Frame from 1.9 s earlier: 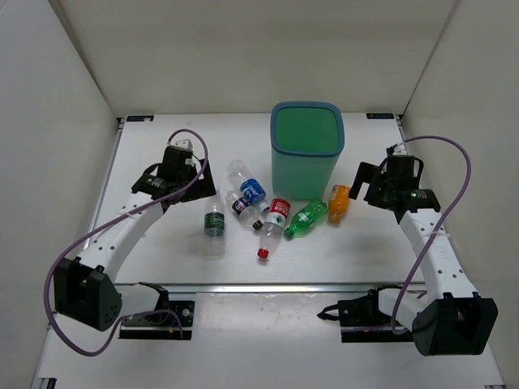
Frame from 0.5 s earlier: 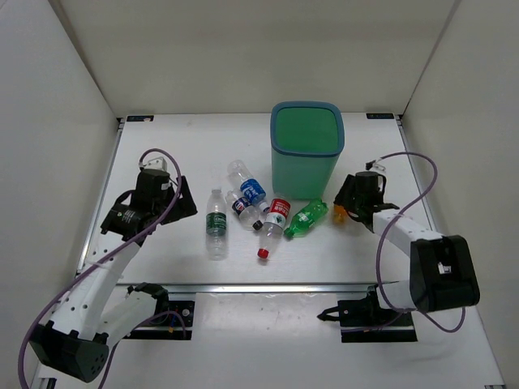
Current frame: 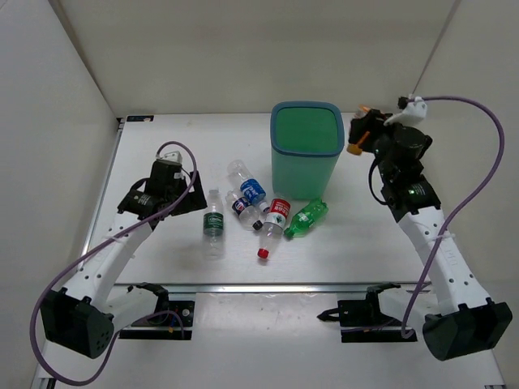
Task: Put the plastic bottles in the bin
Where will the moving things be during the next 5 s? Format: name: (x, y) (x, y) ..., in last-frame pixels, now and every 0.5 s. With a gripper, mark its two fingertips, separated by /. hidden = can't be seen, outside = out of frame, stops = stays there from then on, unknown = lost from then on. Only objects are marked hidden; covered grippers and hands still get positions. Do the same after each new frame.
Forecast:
orange bottle: (360, 130) (308, 118) (295, 152) (296, 156) (297, 156) hidden hidden (297, 156) stops
clear bottle with dark green label: (213, 224) (212, 224) (213, 224) (209, 179) (261, 116) (304, 106) (308, 149) (311, 153) stops
green bottle: (307, 218) (307, 218) (307, 218) (307, 218) (307, 218) (307, 218) (307, 218) (307, 218) (319, 216) (380, 154) (314, 104)
robot's left gripper: (178, 208)/(205, 202) (187, 215)/(213, 210) (197, 225)/(222, 222) (198, 204)/(212, 202) (254, 109)/(270, 110) (289, 110)/(306, 110) (242, 146)/(269, 146) (176, 200)/(201, 194) (183, 215)/(208, 210) (209, 217)/(234, 218) (233, 213)/(257, 220)
robot's right gripper: (354, 120)/(373, 124) (299, 108)/(317, 107) (311, 111)/(344, 108) (363, 166)/(392, 179) (335, 198)/(362, 208) (318, 215)/(345, 223) (306, 214)/(332, 221) (298, 210)/(324, 218) (310, 213)/(326, 220) (369, 149)/(388, 159) (304, 103)/(325, 101)

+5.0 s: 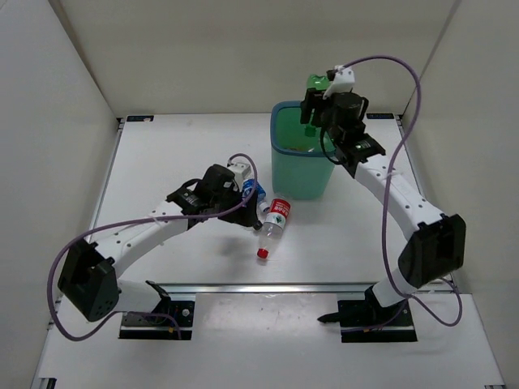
green bottle: (314, 104) (287, 147) stops
clear bottle with red label: (274, 224) (274, 224) (280, 227) (288, 235) (300, 142) (309, 111) (314, 143) stops
small clear bottle with black cap: (243, 209) (243, 209) (242, 209) (242, 209) (242, 209) (242, 209) (242, 209) (242, 209) (240, 217) (233, 195) (232, 177)
clear bottle with blue label: (248, 186) (248, 186) (248, 186) (248, 186) (248, 186) (248, 186) (248, 186) (248, 186) (250, 186) (252, 184) (260, 182)
robot's left gripper: (233, 213)/(257, 220) (262, 211)/(284, 224) (269, 223)/(284, 232) (280, 230)/(291, 243) (296, 100)/(315, 107) (293, 96)/(322, 101) (240, 141)/(268, 139) (216, 202)/(240, 195) (226, 210)/(246, 205) (217, 158)/(237, 152) (200, 129)/(226, 118)
robot's right gripper: (304, 103)/(325, 101) (340, 103)/(374, 108) (371, 151)/(402, 163) (387, 164)/(417, 180) (381, 168)/(411, 183) (378, 170)/(407, 184) (373, 170)/(402, 183) (371, 178)/(401, 191) (369, 190)/(398, 203) (366, 193)/(394, 206) (370, 194)/(398, 208)

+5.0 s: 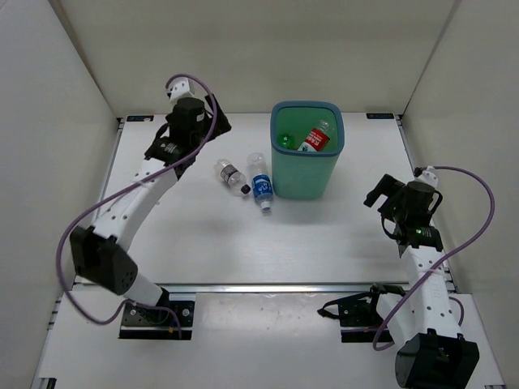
green bottle: (286, 146) (286, 146) (286, 146) (286, 146) (286, 146) (289, 146) (290, 148) (290, 148) (294, 136) stops
small clear bottle with black cap: (232, 177) (234, 177) (237, 187) (231, 195) (261, 115) (302, 130) (286, 140) (285, 140) (285, 128) stops
clear bottle with blue label: (260, 182) (260, 182) (260, 182) (260, 182) (261, 181) (259, 182) (260, 182) (260, 182) (258, 181) (257, 181) (276, 99)
green bin with blue rim: (307, 150) (307, 150) (307, 150) (307, 150) (307, 150) (307, 150) (307, 150) (307, 150) (306, 140) stops
robot's left gripper: (200, 129)/(226, 118) (211, 167)/(232, 157) (220, 176)/(242, 168) (218, 192)/(236, 188) (251, 84)/(274, 81) (292, 101)/(313, 100) (261, 107)/(291, 106) (152, 189)/(180, 178) (146, 204)/(175, 193) (145, 204)/(174, 193) (148, 194)/(176, 182)
robot's right gripper: (370, 194)/(398, 208) (369, 198)/(397, 212) (370, 198)/(397, 214) (367, 198)/(394, 213) (358, 207)/(385, 220) (349, 194)/(377, 201) (334, 176)/(367, 175) (258, 206)/(284, 192) (246, 188)/(272, 179) (249, 191)/(264, 186) (242, 120)/(260, 109)

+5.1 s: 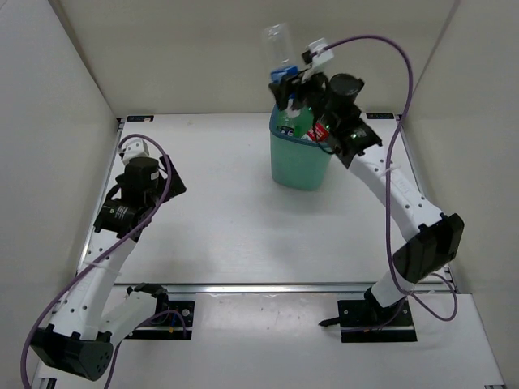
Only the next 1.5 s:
clear bottle with blue label: (283, 69) (298, 100) (305, 123) (302, 129)
robot's left gripper: (150, 192)/(178, 180) (158, 190)/(185, 178) (161, 190)/(187, 178) (163, 192)/(189, 181)
robot's right gripper: (270, 85)/(289, 76) (294, 118)/(308, 108) (293, 129)/(316, 113) (371, 124)/(402, 132)

